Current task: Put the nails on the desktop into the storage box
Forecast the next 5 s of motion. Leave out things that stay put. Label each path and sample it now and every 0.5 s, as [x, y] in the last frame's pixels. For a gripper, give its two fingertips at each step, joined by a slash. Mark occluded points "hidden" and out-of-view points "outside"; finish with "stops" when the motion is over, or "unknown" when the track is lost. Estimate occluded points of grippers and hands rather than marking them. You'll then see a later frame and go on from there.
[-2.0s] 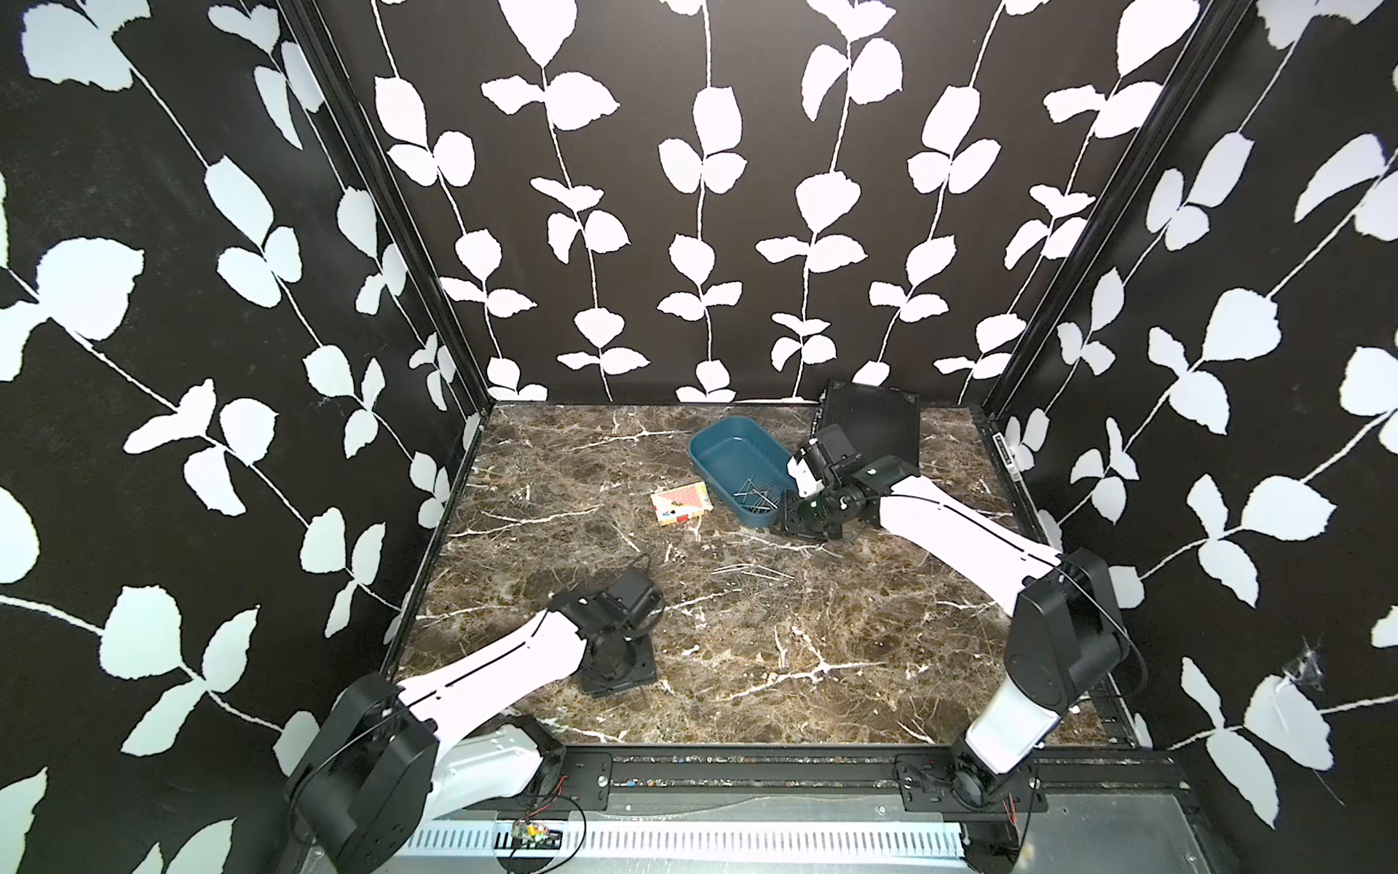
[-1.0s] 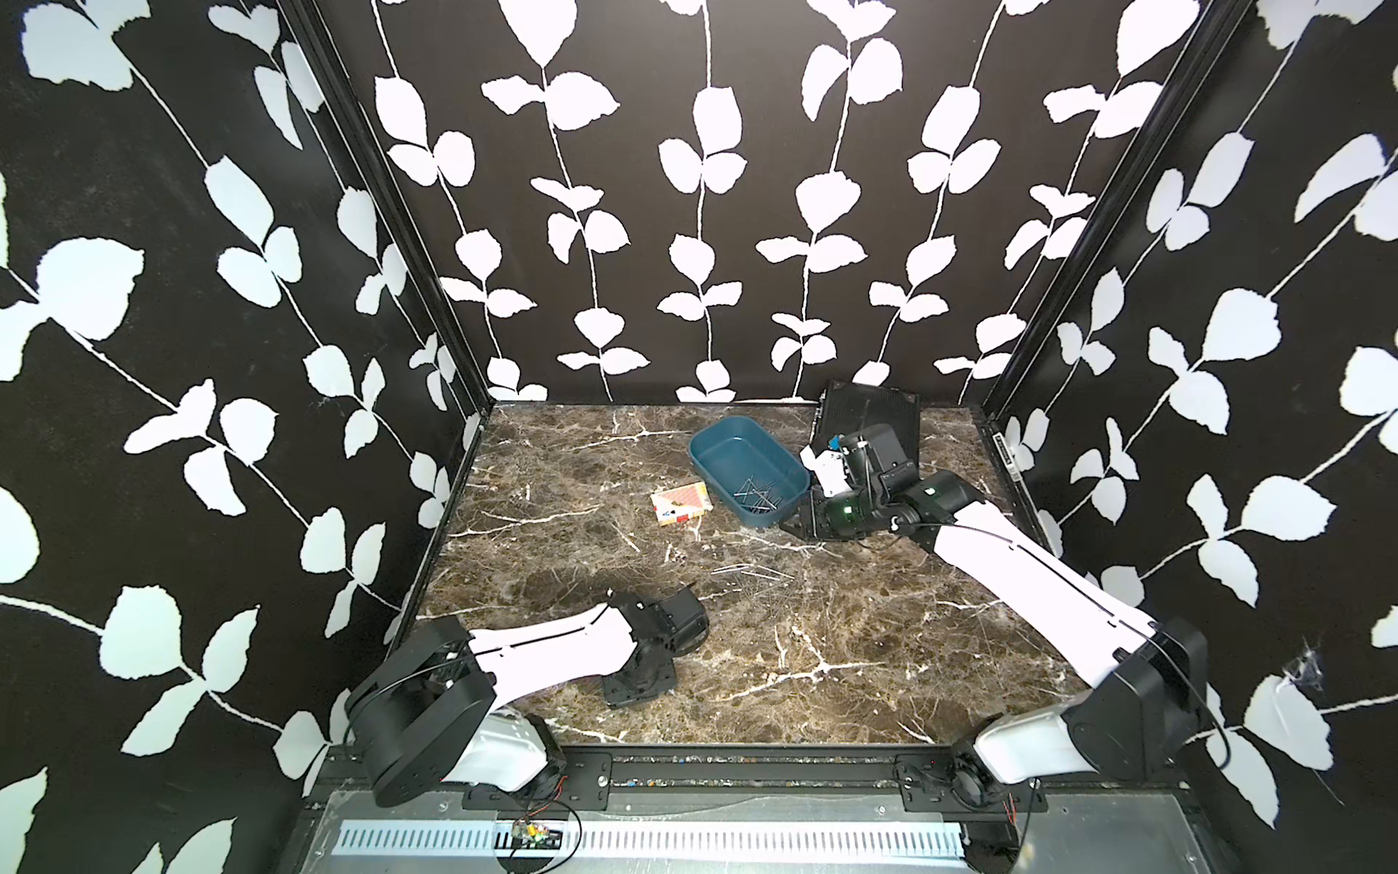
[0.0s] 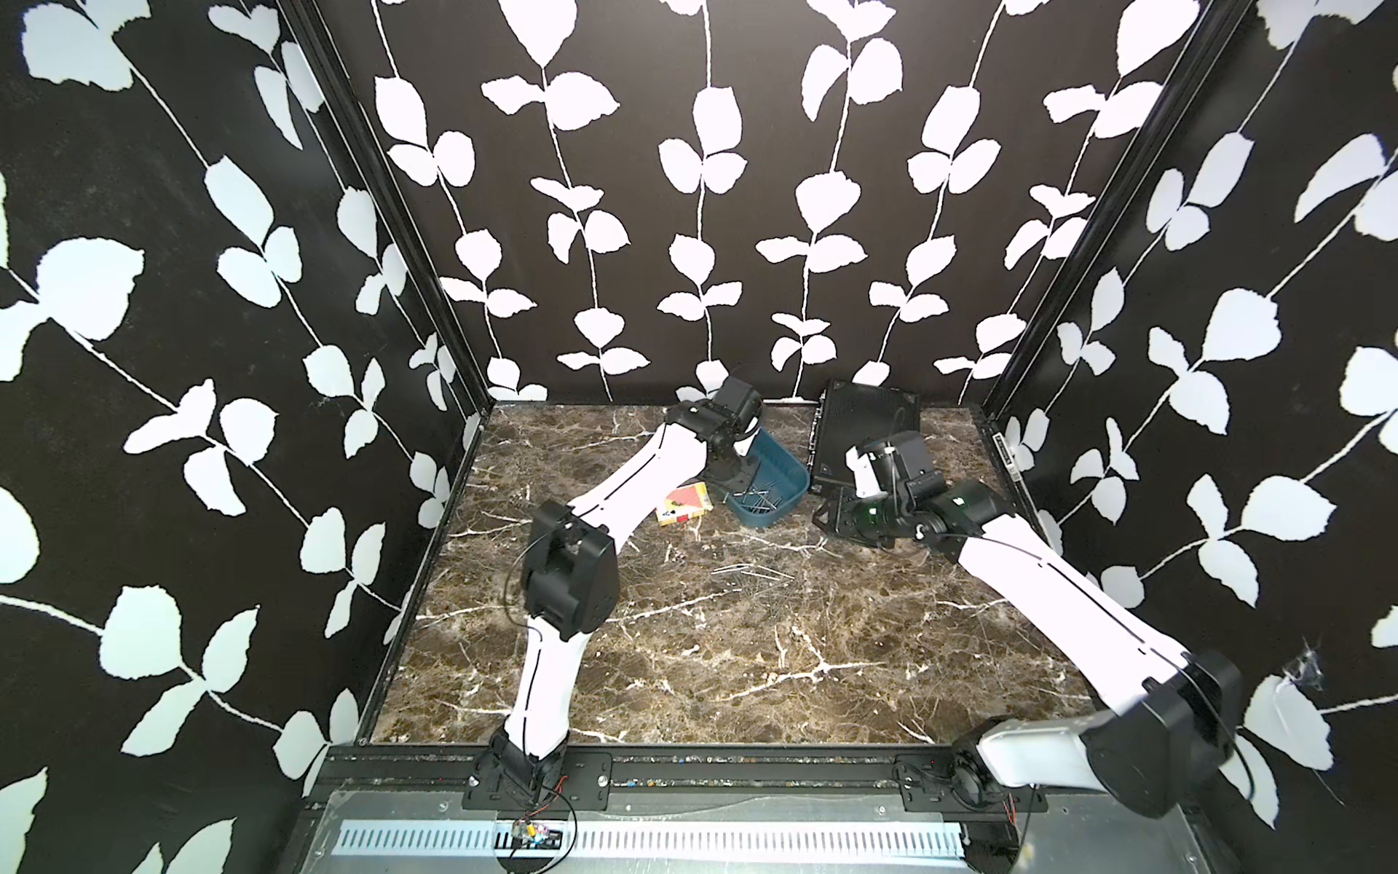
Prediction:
thin steel nail: [758, 575] [758, 575] [758, 575] [758, 575] [758, 575] [758, 575] [758, 575] [758, 575] [762, 554] [770, 519] [773, 493]
robot's left gripper: [736, 480]/[737, 481] [764, 482]/[767, 484] [752, 479]/[775, 486] [665, 561]/[697, 568] [660, 576]/[692, 583] [655, 581]/[687, 589] [653, 586]/[684, 595] [651, 592]/[683, 601] [652, 590]/[684, 598] [658, 585]/[691, 592] [651, 580]/[684, 586]
robot's right gripper: [811, 517]/[827, 523] [838, 531]/[855, 540] [819, 571]/[838, 575] [784, 588]/[803, 583] [768, 562]/[785, 556] [763, 564]/[779, 557] [762, 567]/[778, 560] [769, 568]/[781, 562] [779, 565]/[779, 565] [816, 537]/[816, 537] [769, 478]/[769, 478]

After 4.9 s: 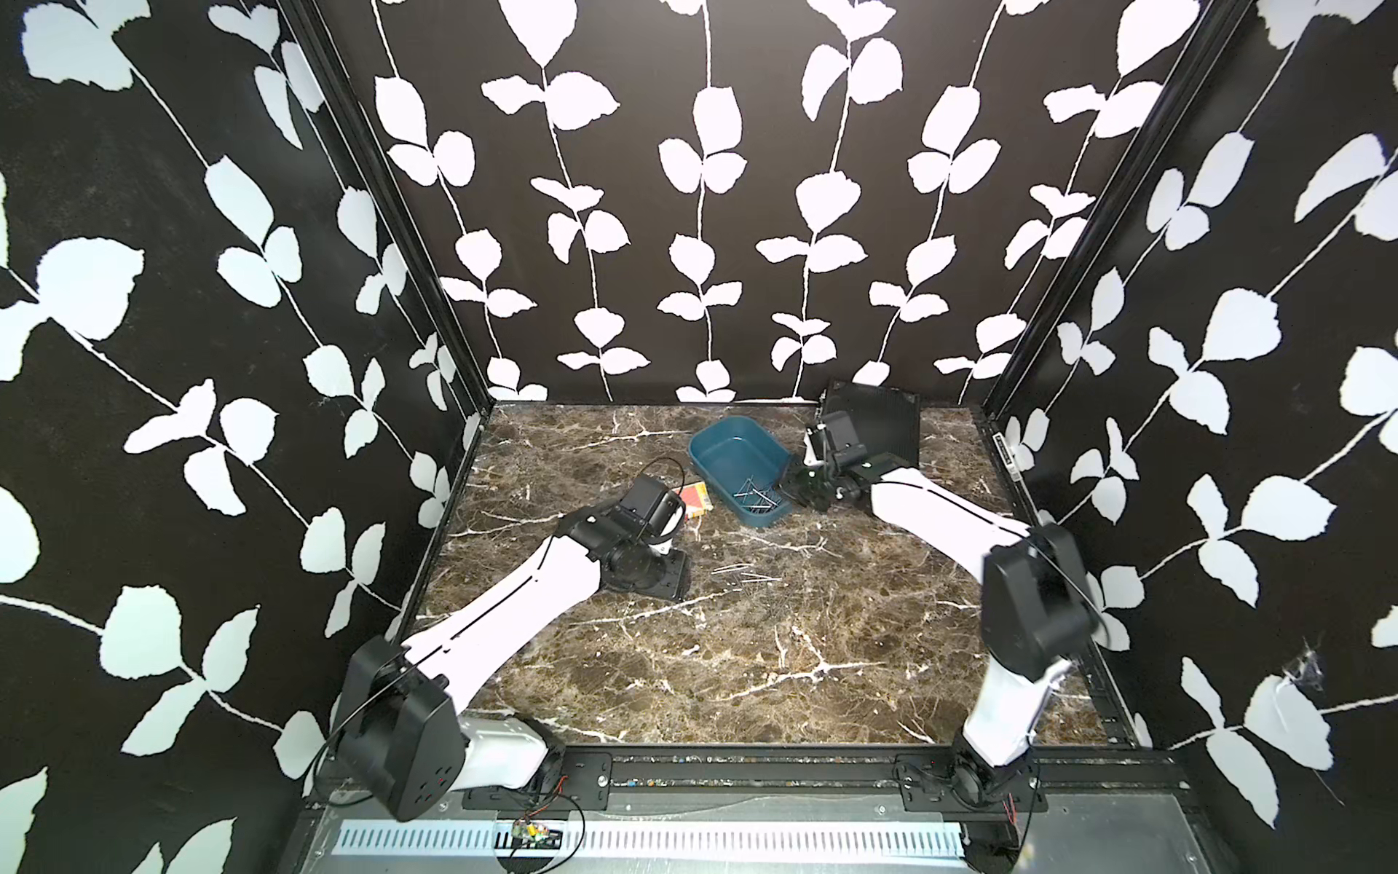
robot's left gripper: [654, 579]/[687, 586] [653, 582]/[683, 589] [676, 582]/[704, 586] [644, 596]/[673, 591] [638, 604]/[668, 598] [634, 605]/[665, 600] [632, 601]/[663, 596] [628, 606]/[659, 602] [640, 605]/[670, 600] stops
robot's right gripper: [774, 484]/[774, 484] [764, 477]/[771, 483] [767, 546]/[782, 546] [736, 606]/[753, 598] [737, 606]/[753, 599] [741, 602]/[741, 602] [740, 501]/[740, 501] [750, 479]/[757, 485] [756, 512]/[771, 515] [771, 569]/[786, 559] [762, 602]/[776, 594]

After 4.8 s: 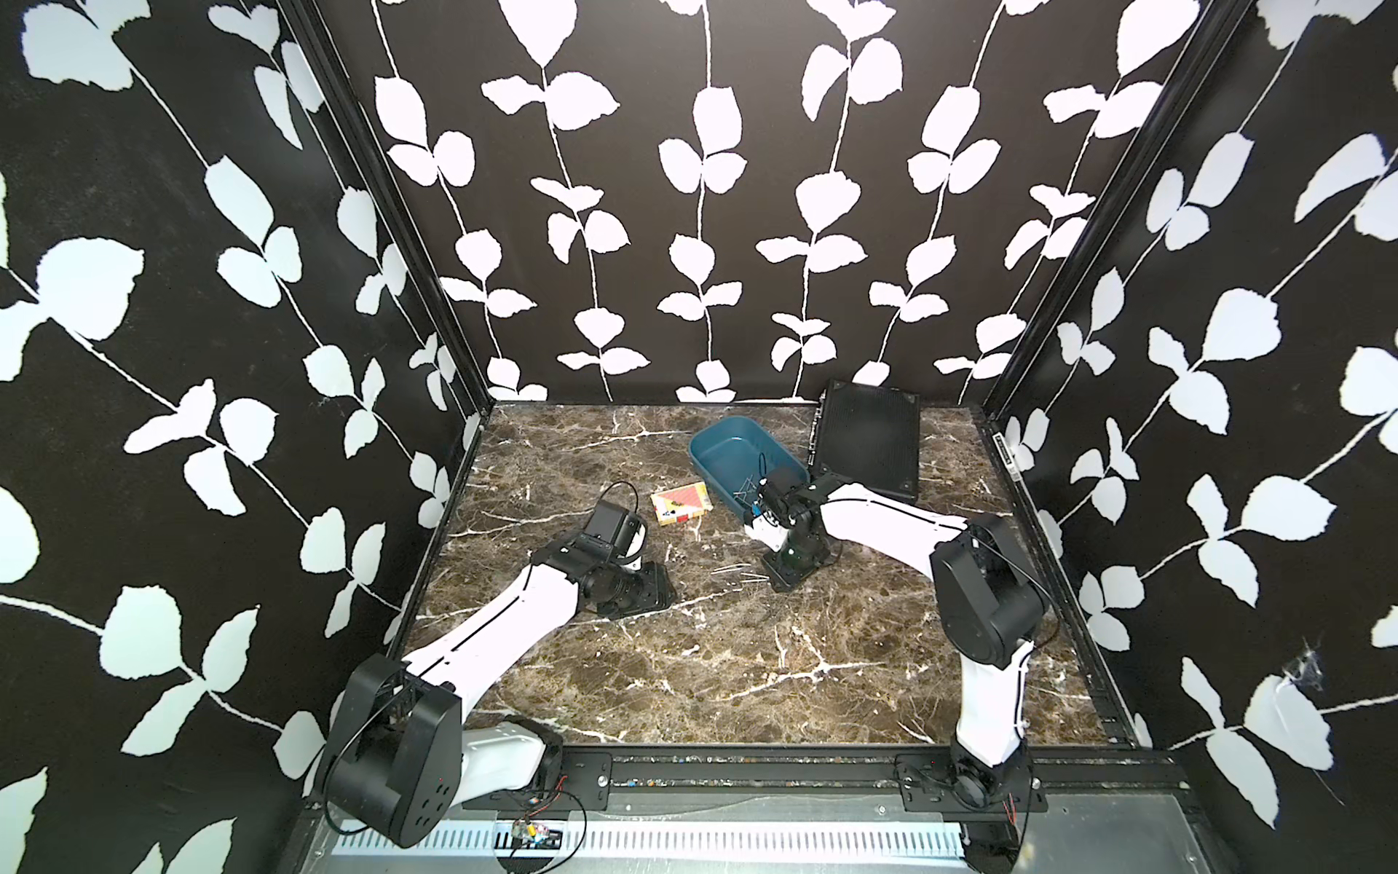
robot's right gripper: [771, 588]/[784, 579] [758, 606]/[772, 599] [766, 603]/[768, 602] [753, 581]/[753, 581] [767, 474]/[767, 474] [767, 477]/[776, 483] [784, 579]/[802, 577] [789, 594]/[807, 593] [794, 595]/[810, 595] [798, 593]/[804, 593] [795, 583]/[809, 584]

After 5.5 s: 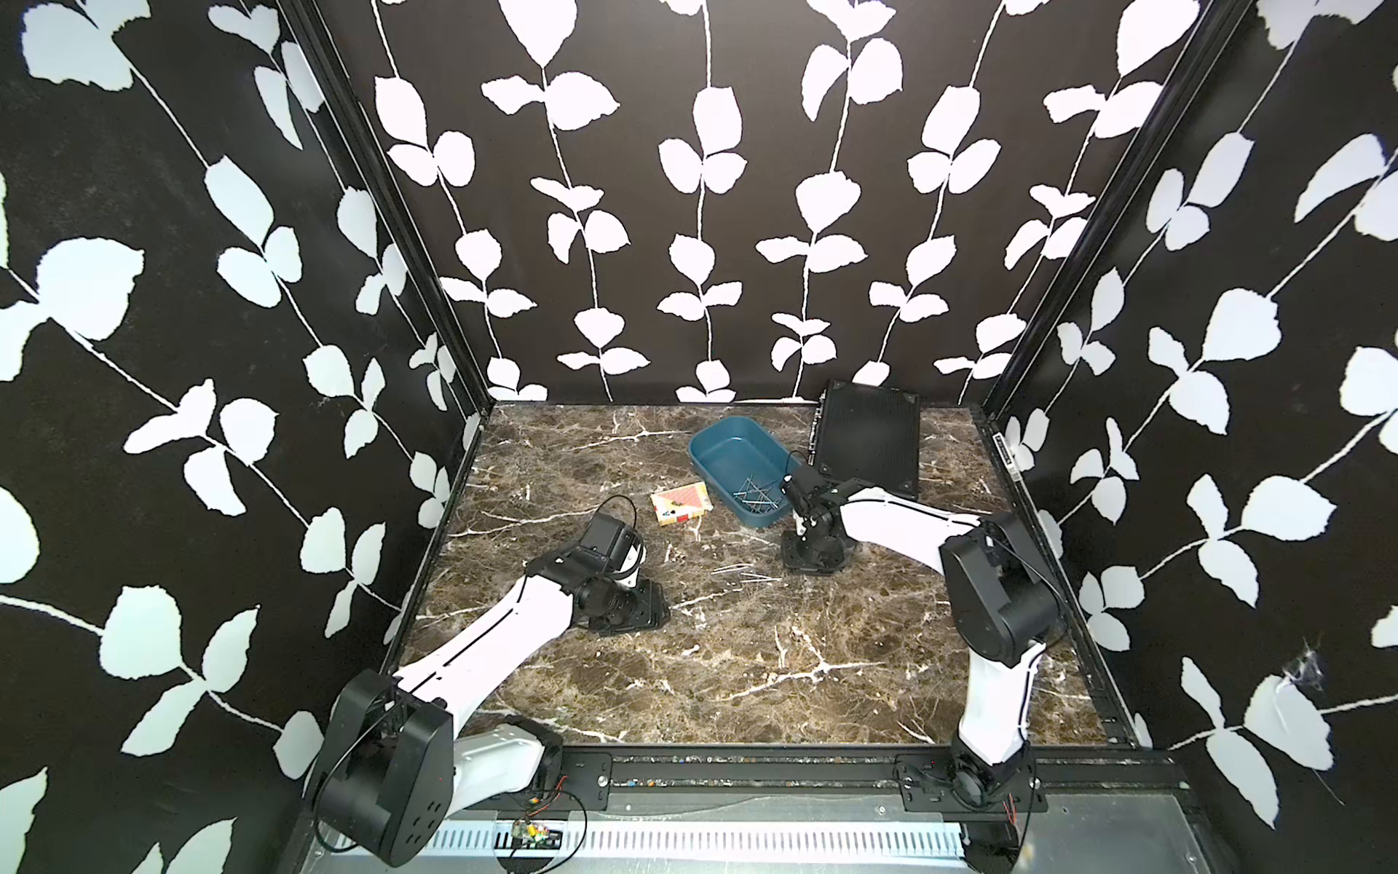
robot's left gripper: [637, 622]/[668, 617] [636, 623]/[667, 618] [636, 624]/[667, 618] [635, 624]/[666, 619] [631, 633]/[663, 628] [657, 613]/[687, 608] [668, 610]/[698, 607] [661, 616]/[692, 613] [660, 616]/[691, 614] [647, 619]/[679, 617] [638, 625]/[671, 625]
robot's right gripper: [786, 570]/[801, 572] [794, 579]/[803, 579] [804, 587]/[804, 587] [790, 485]/[790, 485] [769, 472]/[773, 476] [775, 515]/[788, 518] [774, 598]/[792, 598] [775, 606]/[789, 606] [793, 608]/[793, 608] [787, 482]/[787, 482] [765, 474]/[766, 474]

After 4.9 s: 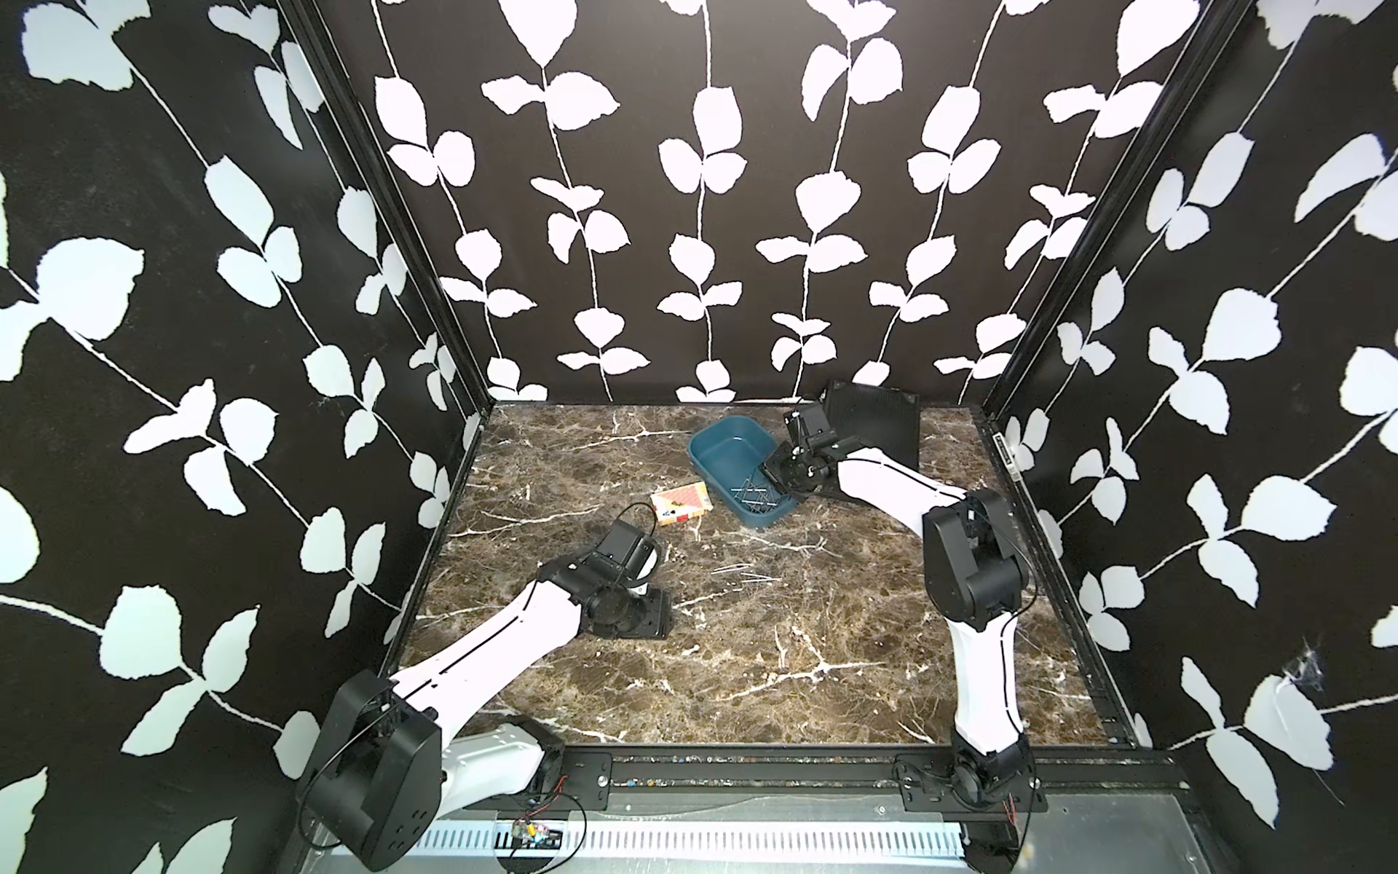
thin steel nail: [754, 579] [754, 579] [754, 579] [754, 579] [754, 579] hidden hidden hidden hidden [747, 492] hidden
robot's left gripper: [638, 625]/[671, 625] [649, 612]/[681, 613] [638, 613]/[670, 613] [630, 627]/[663, 624] [627, 631]/[660, 628] [628, 632]/[661, 629] [634, 631]/[666, 627] [633, 629]/[665, 626] [632, 630]/[664, 626] [634, 603]/[667, 599] [642, 596]/[674, 592]
robot's right gripper: [764, 474]/[764, 474] [764, 477]/[775, 482] [736, 574]/[748, 565] [727, 583]/[738, 573] [735, 582]/[746, 574] [753, 591]/[763, 583] [752, 620]/[762, 611] [752, 622]/[754, 620] [747, 615]/[747, 615] [745, 482]/[745, 482] [766, 474]/[768, 476]

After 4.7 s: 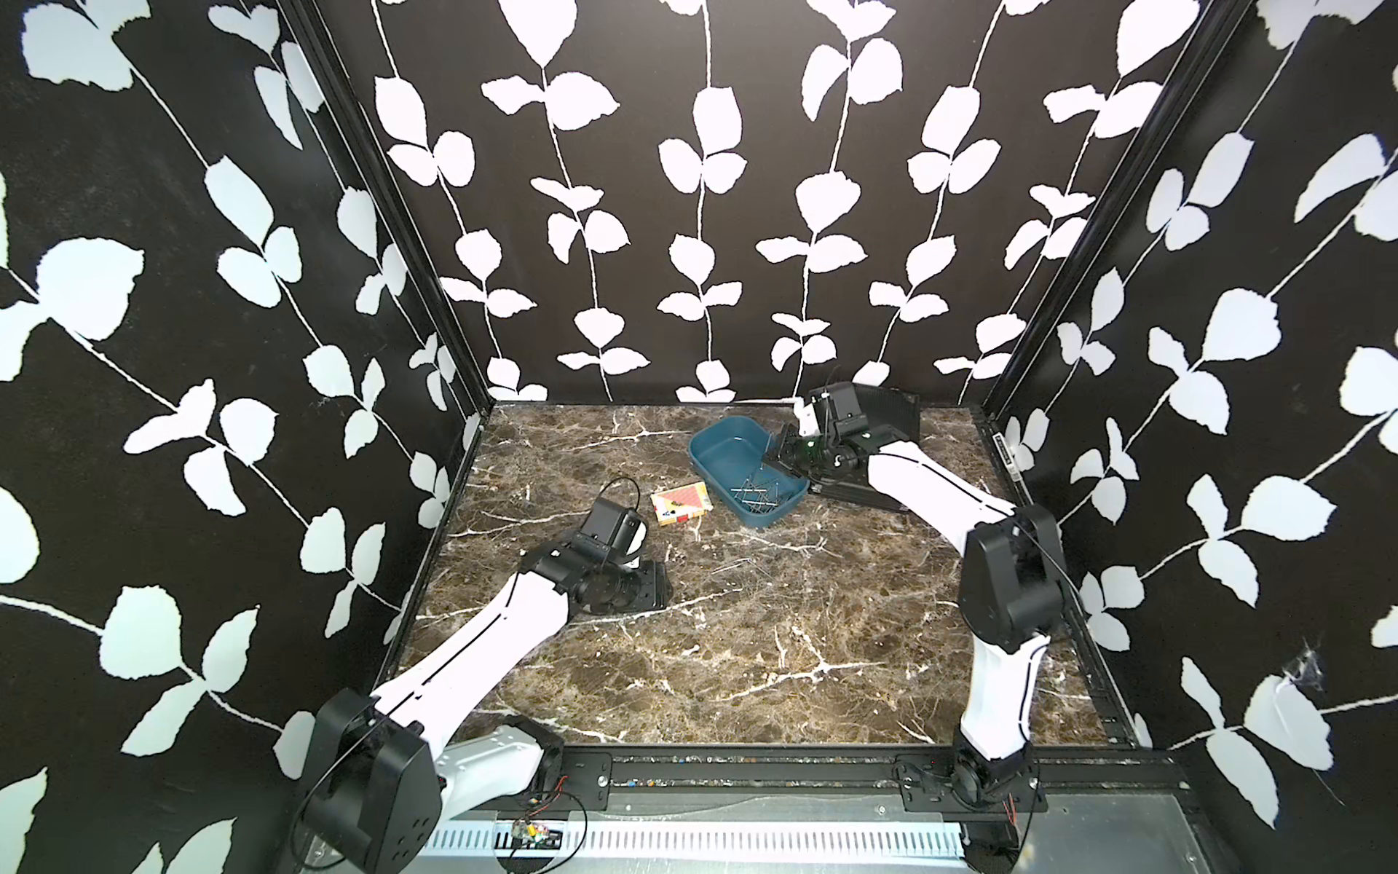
robot's right gripper: [760, 456]/[760, 456] [772, 476]/[781, 482] [762, 557]/[775, 553] [758, 578]/[770, 570] [760, 577]/[760, 577] [768, 581]/[768, 581] [770, 474]/[770, 474] [757, 485]/[769, 491] [714, 549]/[726, 547] [723, 556]/[735, 552] [738, 595]/[752, 588]

